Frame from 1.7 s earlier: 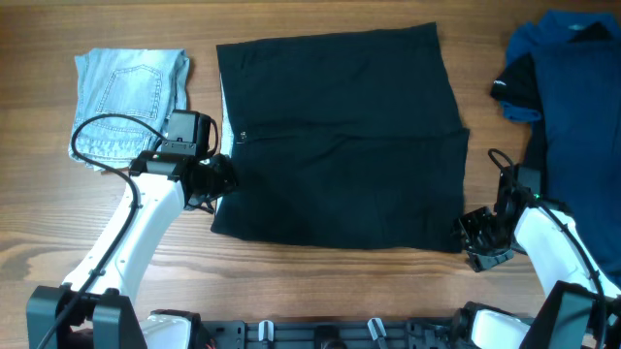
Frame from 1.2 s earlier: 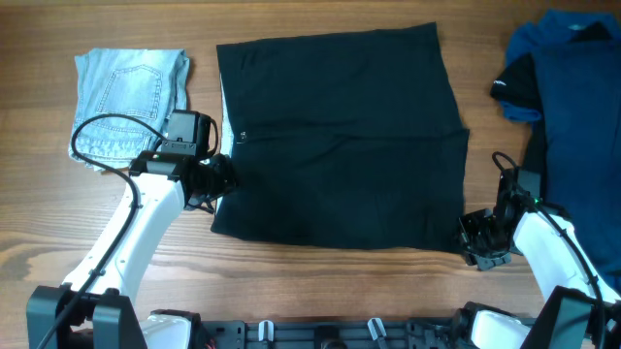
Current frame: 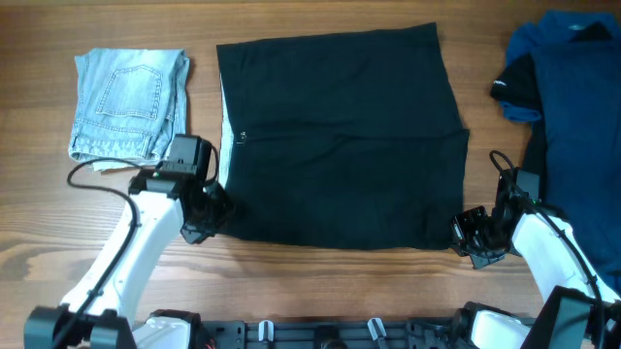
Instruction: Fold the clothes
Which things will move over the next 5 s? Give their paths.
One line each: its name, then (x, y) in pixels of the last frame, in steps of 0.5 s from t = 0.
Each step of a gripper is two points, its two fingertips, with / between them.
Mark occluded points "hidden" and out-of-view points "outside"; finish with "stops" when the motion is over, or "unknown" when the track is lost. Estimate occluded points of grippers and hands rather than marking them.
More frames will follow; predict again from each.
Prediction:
black shorts: (340, 141) (341, 137) (342, 133) (343, 132) (339, 143) (333, 149) (330, 140) (327, 136) (324, 134) stops
robot's left gripper: (223, 222)/(223, 222) (211, 244)/(225, 222) (222, 229)/(222, 229) (225, 209)/(225, 209) (209, 228)/(209, 228) (199, 198)/(199, 198) (183, 144)/(183, 144) (187, 115)/(187, 115) (186, 119)/(186, 119) (190, 122)/(190, 122) (158, 119)/(187, 94)
robot's right gripper: (451, 243)/(452, 244) (452, 240)/(452, 241) (453, 238)/(453, 238) (479, 206)/(479, 206) (495, 203)/(495, 203) (508, 163)/(508, 163) (449, 87)/(449, 87) (436, 67)/(436, 67) (422, 78)/(422, 78) (417, 71)/(418, 71) (406, 48)/(441, 66)

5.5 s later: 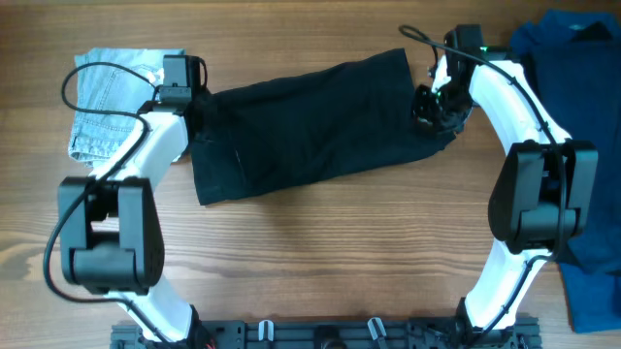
robot's left gripper: (202, 112)/(202, 112) (207, 115)/(207, 115) (237, 98)/(237, 98) (245, 110)/(245, 110) (240, 99)/(240, 99) (235, 80)/(235, 80) (238, 126)/(238, 126) (229, 122)/(229, 122) (303, 145)/(303, 145) (332, 163)/(332, 163) (332, 173)/(332, 173)
robot's right gripper: (416, 129)/(416, 129) (426, 168)/(426, 168) (445, 161)/(446, 162) (428, 167)/(429, 168) (431, 179)/(431, 179) (440, 83)/(440, 83) (409, 84)/(409, 84) (424, 83)/(424, 83) (405, 137)/(407, 137) (428, 148)/(429, 148) (428, 147)/(429, 148)

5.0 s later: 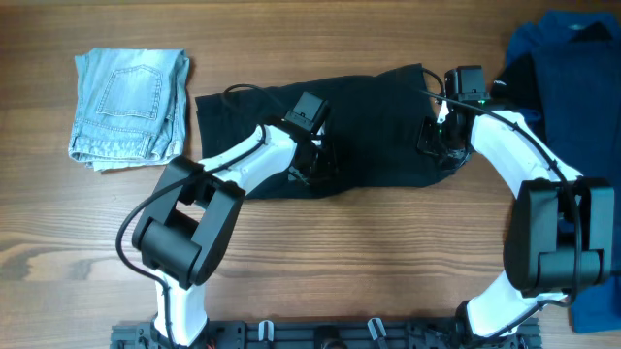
robot's left gripper: (332, 173)/(332, 173) (347, 188)/(347, 188) (339, 186)/(339, 186) (336, 166)/(336, 166) (332, 136)/(332, 136) (327, 134)/(327, 134) (317, 85)/(317, 85) (317, 74)/(317, 74) (308, 87)/(308, 87) (199, 125)/(222, 118) (202, 175)/(231, 162)
robot's right gripper: (428, 147)/(429, 148) (421, 144)/(437, 149) (408, 140)/(449, 153) stops

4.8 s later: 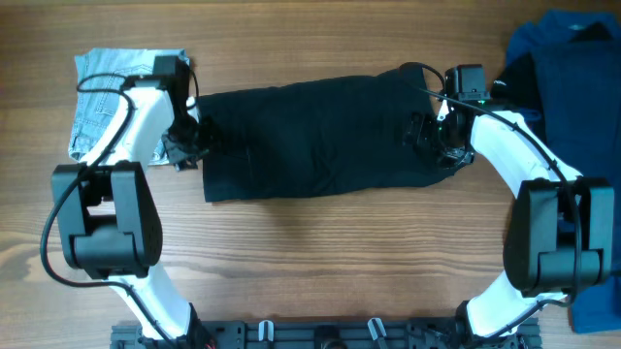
black shorts: (325, 135) (325, 135) (325, 135) (326, 134) (319, 131) (280, 111) (310, 119) (326, 121) (330, 121) (331, 122) (324, 121)
robot's left gripper: (200, 166)/(226, 154) (202, 175)/(233, 161) (211, 173)/(229, 166) (223, 170)/(223, 169) (213, 141)/(213, 141) (188, 89)/(188, 89) (246, 82)/(246, 82) (287, 87)/(287, 87) (333, 100)/(340, 102) (276, 96)/(285, 95) (231, 113)/(246, 109)
robot's right gripper: (407, 138)/(448, 150) (407, 138)/(448, 150) (407, 138)/(448, 150) (405, 140)/(438, 150) (377, 138)/(377, 138) (360, 138)/(361, 138) (432, 151)/(441, 154) (436, 151)/(448, 155) (435, 151)/(449, 155) (397, 125)/(408, 127) (361, 123)/(375, 124)

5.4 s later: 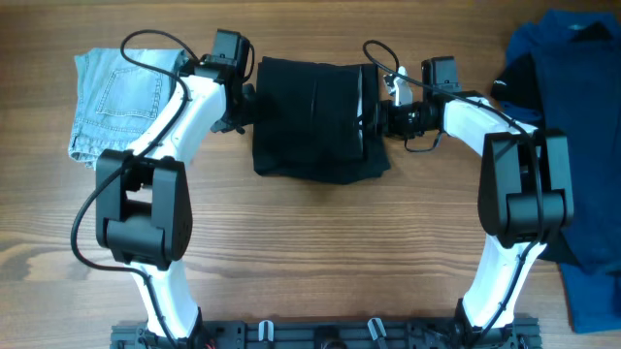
black shorts: (319, 120) (312, 120) (310, 120) (329, 122) (341, 119) (341, 119) (342, 119) (344, 121) (346, 124) (349, 125) (353, 126)
robot's left gripper: (236, 121)/(248, 117) (247, 133)/(258, 130) (247, 133)/(258, 130) (253, 132)/(253, 132) (275, 166)/(275, 166) (284, 177)/(289, 175) (280, 159)/(280, 159) (262, 167)/(262, 167) (333, 162)/(333, 162) stops
robot's right gripper: (355, 124)/(368, 127) (343, 122)/(357, 127) (339, 129)/(339, 129) (366, 120)/(366, 120) (377, 119)/(378, 119) (378, 119)/(378, 119) (378, 120)/(378, 120) (382, 126)/(383, 126) (381, 123)/(381, 123) (384, 124)/(385, 124) (396, 138)/(396, 138)

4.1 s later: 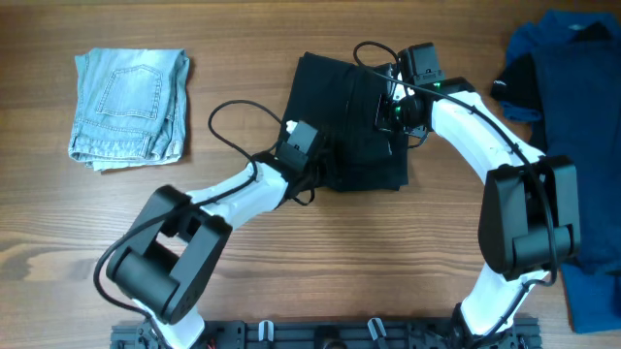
black shorts: (346, 124) (350, 125) (353, 126) (355, 126) (357, 126) stops
robot's left gripper: (335, 168)/(335, 168) (329, 164)/(329, 164) (329, 163)/(329, 163) (325, 114)/(325, 114) (335, 146)/(335, 146) (364, 134)/(365, 134) (377, 177)/(377, 177) (389, 165)/(389, 165) (400, 174)/(400, 174) (402, 193)/(402, 193) (308, 151)/(308, 151)
robot's right gripper: (381, 123)/(381, 123) (386, 127)/(387, 127) (397, 139)/(399, 140) (398, 98)/(398, 98) (401, 100)/(402, 100) (449, 56)/(493, 73) stops

